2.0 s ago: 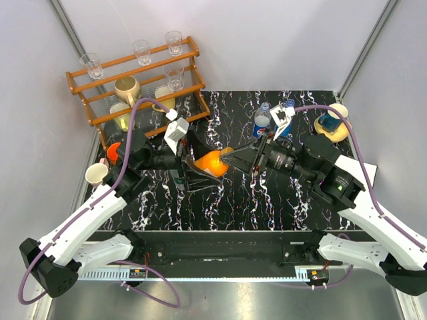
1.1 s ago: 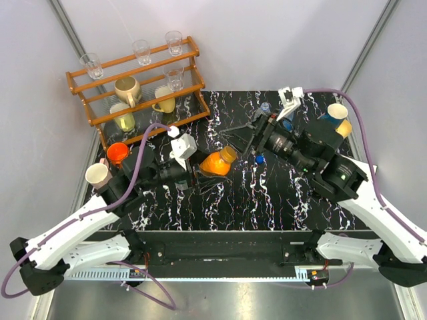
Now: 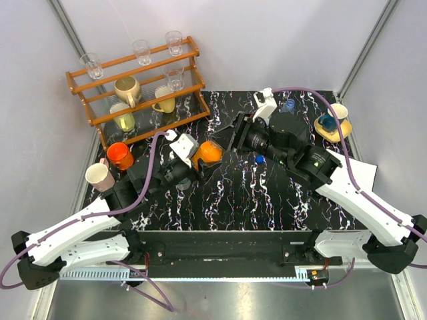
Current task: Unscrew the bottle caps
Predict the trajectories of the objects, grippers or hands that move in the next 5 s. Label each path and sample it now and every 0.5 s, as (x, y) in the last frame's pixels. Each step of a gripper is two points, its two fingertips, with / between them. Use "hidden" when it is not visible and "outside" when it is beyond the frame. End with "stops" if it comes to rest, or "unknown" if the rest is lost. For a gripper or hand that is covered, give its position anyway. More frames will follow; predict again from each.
orange juice bottle: (206, 155) (210, 172) (214, 189) (217, 204) (218, 198) (219, 182) (218, 164) (213, 158) (212, 158) (214, 177) (218, 198)
orange bottle cap: (217, 143) (221, 161) (226, 178) (230, 193) (232, 187) (234, 178) hidden hidden hidden hidden (235, 184)
robot's left gripper: (208, 147)/(221, 161) (215, 156)/(224, 172) (231, 191)/(222, 209) (230, 203)/(218, 218) (232, 191)/(225, 209) (231, 179)/(230, 197) (226, 158)/(234, 174) (214, 149)/(227, 163) (214, 149)/(226, 163) (225, 166)/(228, 184) (232, 196)/(221, 214)
robot's right gripper: (210, 137)/(220, 137) (213, 148)/(219, 145) (224, 189)/(221, 177) (227, 202)/(222, 189) (227, 197)/(224, 177) (220, 178)/(228, 152) (212, 144)/(230, 137) (213, 140)/(229, 138) (216, 140)/(223, 139) (222, 163)/(226, 155) (231, 198)/(226, 185)

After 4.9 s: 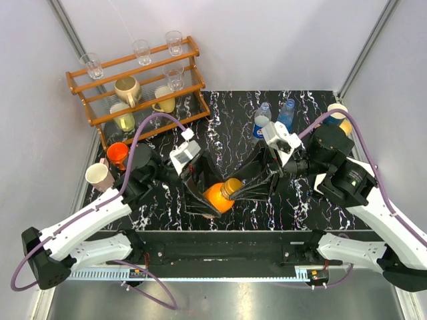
orange juice bottle: (218, 199) (220, 193) (193, 182) (188, 181) (186, 181) (188, 180) (190, 179) (196, 176) (201, 172) (204, 170) (213, 156)
orange bottle cap: (232, 187) (255, 160) hidden hidden hidden hidden hidden (230, 161) hidden hidden hidden
robot's left gripper: (232, 194)/(222, 212) (232, 191)/(224, 209) (203, 174)/(206, 194) (194, 171)/(200, 190) (193, 172)/(199, 191) (193, 174)/(200, 192) (194, 174)/(200, 192) (204, 171)/(211, 187) (208, 166)/(216, 181) (207, 165)/(216, 182) (172, 152)/(192, 171)
robot's right gripper: (229, 196)/(226, 183) (243, 172)/(244, 158) (246, 165)/(255, 163) (239, 174)/(247, 174) (227, 162)/(235, 162) (224, 161)/(237, 161) (222, 138)/(240, 138) (227, 129)/(238, 121) (206, 166)/(216, 157) (207, 165)/(212, 161) (217, 125)/(226, 122)

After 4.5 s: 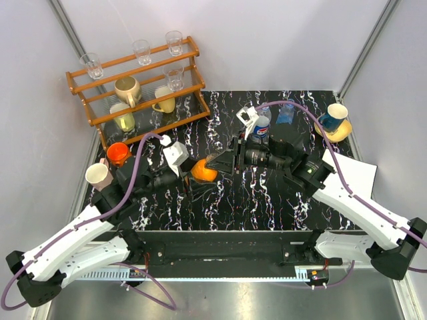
orange juice bottle: (204, 170) (214, 155) (223, 140) (228, 133) stops
clear water bottle with green label: (179, 171) (179, 171) (179, 171) (179, 171) (179, 171) (179, 171) (179, 171) (179, 171) (179, 171) (177, 174) (193, 166)
robot's left gripper: (207, 164)/(216, 183) (165, 150)/(186, 169) (140, 159)/(163, 174) (144, 162)/(166, 177) (147, 163)/(169, 178) (150, 164)/(172, 179) (151, 164)/(173, 179) (129, 162)/(153, 167) (116, 168)/(142, 167) (116, 169)/(141, 168) (133, 162)/(158, 166)
robot's right gripper: (207, 165)/(212, 161) (216, 121)/(226, 119) (227, 128)/(235, 127) (224, 125)/(232, 124) (223, 125)/(232, 125) (221, 132)/(238, 131) (217, 125)/(236, 124) (176, 131)/(196, 122) (165, 158)/(184, 147) (171, 156)/(180, 151) (193, 150)/(200, 146)

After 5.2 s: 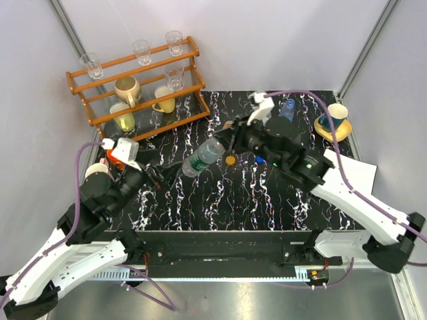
clear water bottle with green label: (204, 157) (217, 168) (219, 172) (214, 170) (209, 168) (204, 162) (201, 157) (201, 158) (209, 181) (209, 204) (208, 211)
white and green bottle cap: hidden hidden hidden hidden hidden hidden (216, 124) (215, 125) (226, 151) (236, 183) (239, 195)
robot's left gripper: (160, 150)/(182, 162) (215, 141)/(223, 160) (223, 158)/(223, 180) (219, 167)/(219, 187) (218, 169)/(219, 183) (208, 153)/(216, 166) (204, 150)/(214, 161) (203, 151)/(213, 162) (220, 176)/(221, 191) (220, 207)/(210, 221) (218, 215)/(208, 227)
robot's right gripper: (215, 134)/(223, 133) (242, 145)/(248, 143) (231, 147)/(237, 145) (221, 143)/(226, 141) (220, 144)/(227, 140) (223, 121)/(237, 121) (214, 118)/(224, 119) (213, 119)/(219, 120) (222, 148)/(225, 141) (235, 193)/(231, 180) (239, 203)/(233, 191)

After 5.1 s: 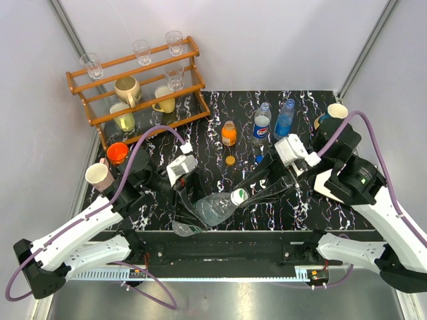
clear water bottle with green label: (208, 211) (211, 197) (211, 174) (207, 168) (203, 163) (199, 159) (203, 174) (206, 202) (202, 198) (199, 194) (188, 186)
white and green bottle cap: (240, 196) (238, 179) (236, 146) (229, 138) (221, 130) (214, 124) (216, 141) (228, 179) (234, 163) (241, 147) hidden
robot's left gripper: (218, 214)/(209, 226) (221, 196)/(215, 211) (220, 171)/(222, 185) (207, 156)/(216, 168) (203, 154)/(213, 164) (203, 154)/(212, 164) (212, 169)/(217, 182) (215, 205)/(209, 221) (215, 210)/(207, 227) (212, 194)/(209, 211) (192, 178)/(196, 195)
robot's right gripper: (239, 202)/(233, 190) (236, 196)/(232, 169) (229, 160)/(234, 136) (208, 128)/(224, 125) (209, 126)/(220, 125) (212, 126)/(217, 125) (214, 145)/(217, 139) (230, 192)/(226, 182) (241, 203)/(234, 192) (247, 125)/(253, 120) (235, 171)/(241, 170)

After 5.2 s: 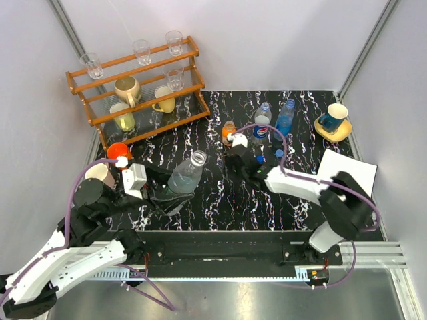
clear water bottle with green label: (183, 183) (180, 184) (179, 185) (180, 185) (191, 181) (200, 179) (200, 172) (199, 146) (200, 139) (200, 132) (201, 128)
robot's left gripper: (189, 177)/(194, 193) (184, 178)/(190, 195) (184, 178)/(191, 195) (184, 178)/(191, 195) (194, 175)/(200, 192) (203, 172)/(210, 188) (201, 166)/(212, 190) (146, 155)/(170, 167) (143, 167)/(167, 178) (146, 169)/(170, 180) (147, 169)/(170, 181)
robot's right gripper: (225, 170)/(231, 169) (206, 167)/(211, 166) (199, 166)/(211, 164) (200, 157)/(218, 154) (227, 113)/(244, 107) (209, 152)/(219, 143) (212, 154)/(216, 150) (202, 122)/(209, 120) (194, 110)/(202, 108) (193, 107)/(201, 104) (194, 110)/(202, 108)

